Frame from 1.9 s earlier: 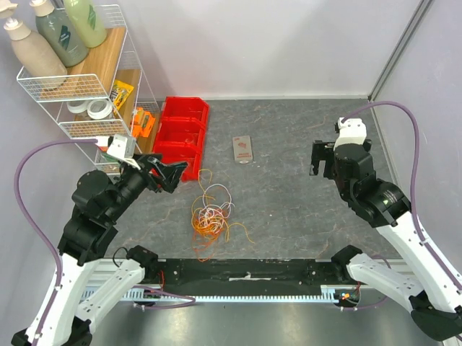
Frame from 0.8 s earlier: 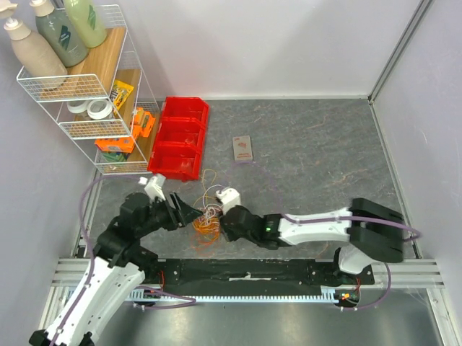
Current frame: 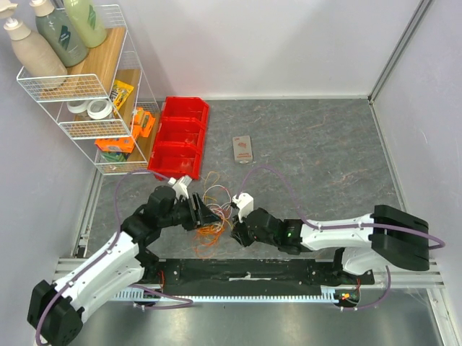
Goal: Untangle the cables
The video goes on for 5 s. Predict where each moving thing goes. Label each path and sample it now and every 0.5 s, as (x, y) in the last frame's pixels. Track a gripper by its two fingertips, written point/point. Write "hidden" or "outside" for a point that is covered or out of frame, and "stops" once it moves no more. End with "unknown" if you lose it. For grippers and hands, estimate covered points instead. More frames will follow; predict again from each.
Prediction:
yellow cable: (220, 227) (234, 215) (304, 167) (307, 169) (241, 212) (239, 213) (239, 218) (238, 222) (236, 213) (234, 203) (232, 193)
robot's left gripper: (213, 222)/(220, 219) (220, 217)/(223, 215) (217, 216)/(220, 216) (217, 210)/(224, 209) (226, 199)/(232, 206) (239, 219)/(242, 226) (228, 205)/(234, 218) (236, 223)/(236, 223) (230, 207)/(230, 207) (226, 191)/(226, 191) (223, 176)/(223, 176)
robot's right gripper: (231, 233)/(232, 231) (248, 215)/(248, 215) (329, 153)/(329, 153) (308, 163)/(308, 163) (248, 205)/(248, 205) (244, 217)/(244, 217) (243, 226)/(243, 226) (249, 224)/(249, 224) (249, 215)/(249, 215) (249, 227)/(258, 218) (248, 218)/(265, 196)

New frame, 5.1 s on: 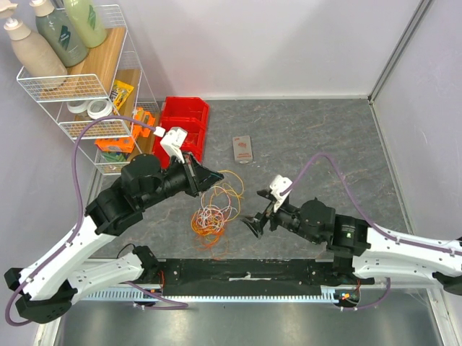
yellow cable: (231, 191) (229, 191) (227, 188) (229, 189) (231, 190) (231, 200) (231, 209) (232, 210) (231, 208) (230, 195) (203, 132)
robot's left gripper: (222, 174)/(222, 174) (219, 174)/(219, 174) (218, 174)/(218, 174) (218, 174)/(218, 174) (211, 191)/(211, 191) (211, 206)/(221, 211) (200, 186)/(215, 198) (227, 197)/(240, 212) (241, 198)/(249, 211) (243, 188)/(243, 188) (216, 111)/(216, 111)
robot's right gripper: (240, 215)/(257, 193) (232, 201)/(244, 187) (234, 192)/(243, 183) (227, 198)/(234, 189) (244, 182)/(244, 182) (237, 188)/(237, 188) (234, 193)/(234, 193) (233, 191)/(233, 191) (236, 186)/(236, 186) (245, 184)/(265, 174) (284, 185)/(308, 177)

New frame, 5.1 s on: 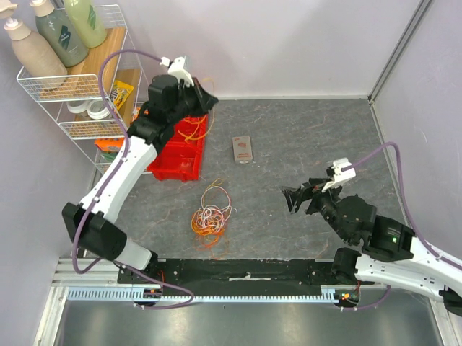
yellow cable: (199, 121) (189, 103) (186, 101) (185, 107) (191, 112) (190, 113) (190, 112) (190, 112) (190, 112) (190, 112) hidden
yellow cable: (207, 213) (207, 213) (207, 213) (207, 213) (207, 213) (207, 213) (207, 213) (207, 213) (208, 212) (208, 196) (197, 144)
orange cable: (209, 231) (209, 231) (209, 231) (209, 231) (209, 231) (209, 231) (209, 231) (209, 231) (209, 231) (210, 228) (211, 215)
robot's left gripper: (217, 100)/(217, 100) (202, 69)/(202, 69) (202, 77)/(202, 77) (188, 86)/(188, 86) (187, 100)/(190, 99) (178, 97)/(192, 94) (198, 149)/(208, 146) (212, 174)/(223, 174) (219, 182)/(219, 182) (224, 160)/(224, 160) (183, 92)/(183, 92)
robot's right gripper: (283, 187)/(308, 179) (284, 189)/(309, 182) (278, 192)/(303, 185) (276, 192)/(301, 187) (272, 195)/(297, 189) (270, 197)/(294, 191) (246, 203)/(267, 195) (227, 207)/(240, 201) (227, 206)/(240, 200) (219, 200)/(224, 199) (226, 202)/(226, 202)

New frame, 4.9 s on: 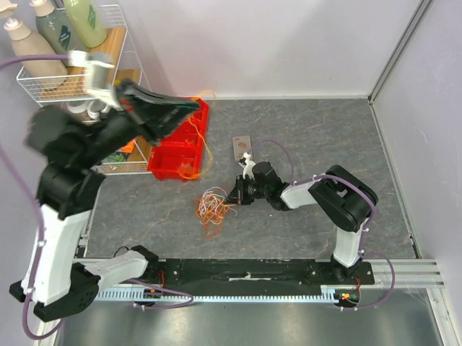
yellow cable: (200, 145) (189, 143) (226, 151) (223, 144) (219, 145) (216, 146) (214, 138) (204, 118) (196, 110) stops
robot's left gripper: (199, 102)/(199, 102) (187, 68)/(187, 68) (213, 93)/(213, 93) (214, 100)/(214, 100) (215, 102)/(215, 102) (214, 104)/(214, 104) (211, 95)/(211, 95) (207, 68)/(207, 68) (196, 59)/(196, 59) (187, 43)/(187, 43) (184, 51)/(184, 51)
robot's right gripper: (225, 202)/(225, 202) (231, 195)/(244, 191) (238, 170)/(254, 157) (229, 162)/(240, 151) (225, 157)/(226, 156) (220, 158)/(224, 154) (231, 165)/(240, 154) (247, 173)/(261, 162) stops

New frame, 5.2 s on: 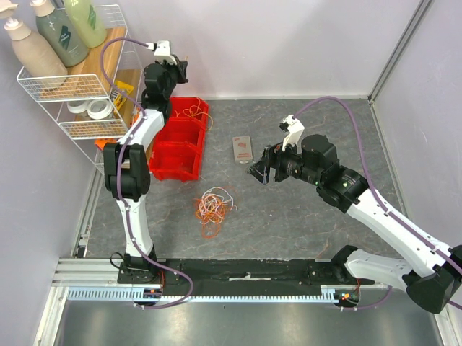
robot's left gripper: (186, 61)/(186, 61) (185, 63)/(185, 63) (174, 49)/(174, 49) (173, 69)/(173, 69) (188, 86)/(188, 86) (182, 103)/(183, 103) (180, 108)/(194, 106) (190, 99)/(193, 98) (190, 115)/(192, 115) (179, 98)/(197, 95) (196, 104)/(210, 103)
robot's right gripper: (248, 169)/(264, 162) (248, 171)/(264, 164) (245, 173)/(260, 166) (245, 175)/(260, 169) (244, 177)/(259, 171) (244, 178)/(259, 173) (245, 179)/(259, 174) (246, 181)/(260, 175) (244, 182)/(258, 176) (246, 183)/(259, 177) (248, 186)/(261, 181)

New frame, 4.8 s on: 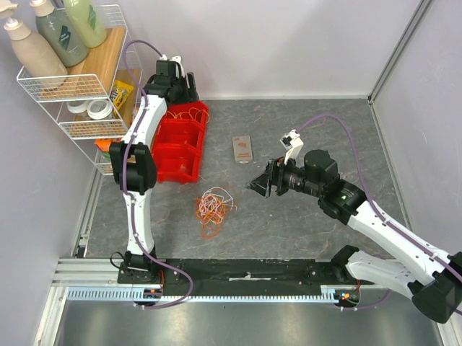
robot's left gripper: (183, 101)/(198, 99) (210, 117)/(225, 119) (203, 115)/(215, 116) (204, 112)/(210, 113) (204, 114)/(209, 115) (205, 114)/(211, 115) (202, 113)/(208, 113) (205, 114)/(205, 114) (202, 104)/(202, 104) (189, 104)/(189, 104) (174, 102)/(188, 101)

